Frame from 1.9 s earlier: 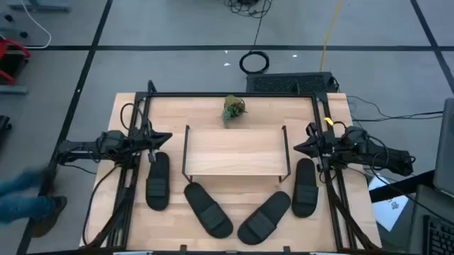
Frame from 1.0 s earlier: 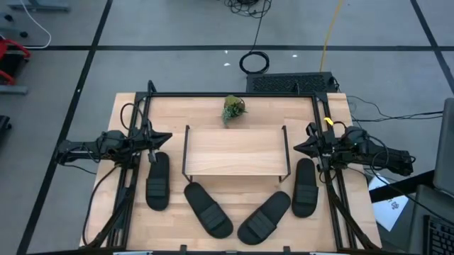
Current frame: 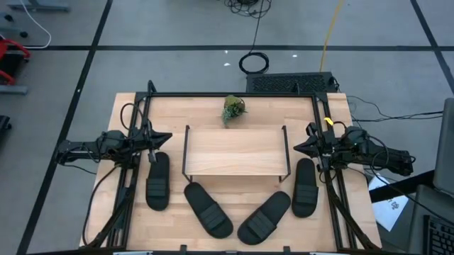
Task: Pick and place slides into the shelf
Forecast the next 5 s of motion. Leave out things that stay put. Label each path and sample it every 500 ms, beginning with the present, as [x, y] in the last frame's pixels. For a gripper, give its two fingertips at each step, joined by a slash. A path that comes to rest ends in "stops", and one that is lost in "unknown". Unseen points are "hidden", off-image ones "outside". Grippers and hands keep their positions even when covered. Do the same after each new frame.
robot's left gripper: [172, 134]/[173, 135] [172, 134]/[173, 135] [171, 132]/[171, 133] [169, 134]/[169, 135] [164, 125]/[164, 126] stops
robot's right gripper: [294, 148]/[294, 148] [294, 148]/[294, 148] [294, 148]/[294, 148] [294, 147]/[294, 147] [304, 128]/[304, 124] [301, 138]/[305, 130] [308, 158]/[310, 150] [304, 172]/[306, 166] [304, 184]/[304, 178] [304, 184]/[304, 177] [303, 193]/[303, 187]

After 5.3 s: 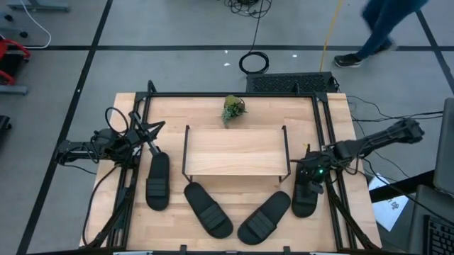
black slide sandal: [305, 188] [306, 186] [310, 182] [317, 163] [309, 149] [292, 139] [275, 128] [272, 133] [269, 138] [268, 141] [267, 143]
robot's right gripper: [303, 198]/[302, 192] [301, 198]/[300, 197] [306, 192]/[306, 192] [316, 177]/[316, 177] [306, 159]/[306, 159] [288, 146]/[288, 146] [272, 142]/[272, 141] [264, 142]/[264, 142] [266, 147]/[266, 147] [260, 149]/[260, 149] [260, 152]/[260, 152]

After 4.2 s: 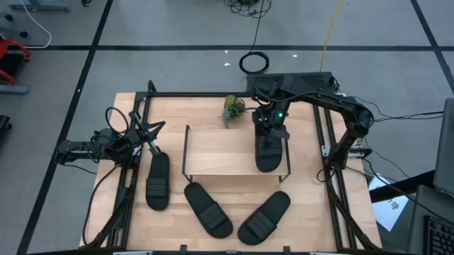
black slide sandal: [268, 140] [267, 142] [266, 144] [265, 146] stops
robot's right gripper: [264, 148]/[264, 148] [260, 149]/[260, 149] [261, 153]/[261, 153] [260, 155]/[260, 155] [261, 156]/[261, 156] [259, 156]/[258, 156] [260, 155]/[258, 151] [260, 152]/[258, 143] [261, 140]/[259, 132] [256, 117]/[254, 106] [275, 91]/[276, 90]

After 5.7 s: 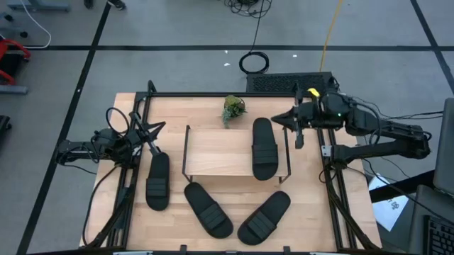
robot's left gripper: [166, 122]/[166, 123] [166, 122]/[166, 123] [166, 122]/[166, 123] [164, 121]/[165, 122] [151, 107]/[151, 107] [161, 117]/[161, 117] [154, 155]/[154, 155] [153, 174]/[153, 174] [154, 174]/[154, 175] [155, 171]/[155, 175] [159, 173]/[158, 186]
robot's right gripper: [272, 117]/[272, 117] [280, 135]/[280, 135] [281, 145]/[281, 145] [283, 150]/[283, 150] [283, 152]/[283, 152] [283, 152]/[283, 152] [284, 156]/[284, 156] stops

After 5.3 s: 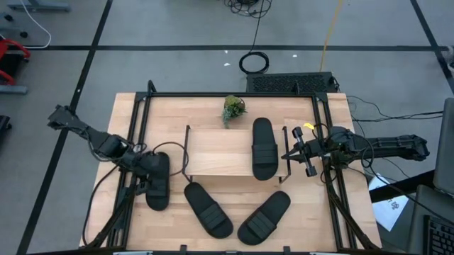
black slide sandal: [158, 181] [158, 181] [158, 181] [158, 182] [156, 182] [156, 184] [164, 187] [171, 187] [179, 173] [189, 146] [198, 140]
robot's left gripper: [159, 177]/[157, 189] [156, 182]/[156, 196] [156, 178]/[155, 192] [157, 183]/[156, 197] [155, 190]/[154, 197] [156, 197]/[155, 198] [160, 203]/[160, 203] [166, 206]/[166, 206] [182, 188]/[182, 188] [190, 159]/[190, 160] [191, 153]/[191, 153]

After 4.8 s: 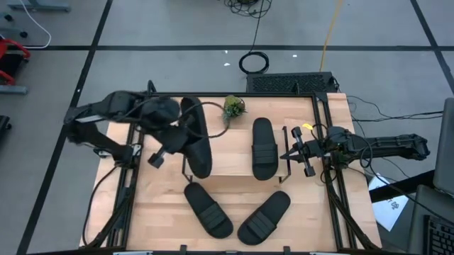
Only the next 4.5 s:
black slide sandal: [196, 138] [204, 141] [213, 141] [215, 142] [215, 145] stops
robot's left gripper: [191, 155]/[191, 155] [198, 155]/[198, 155] [209, 154]/[209, 154] [214, 152]/[214, 152] [211, 156]/[211, 156] [214, 159]/[214, 159] [217, 158]/[217, 158] [218, 155]/[217, 158] [217, 145]/[213, 155] [219, 142]/[214, 155]

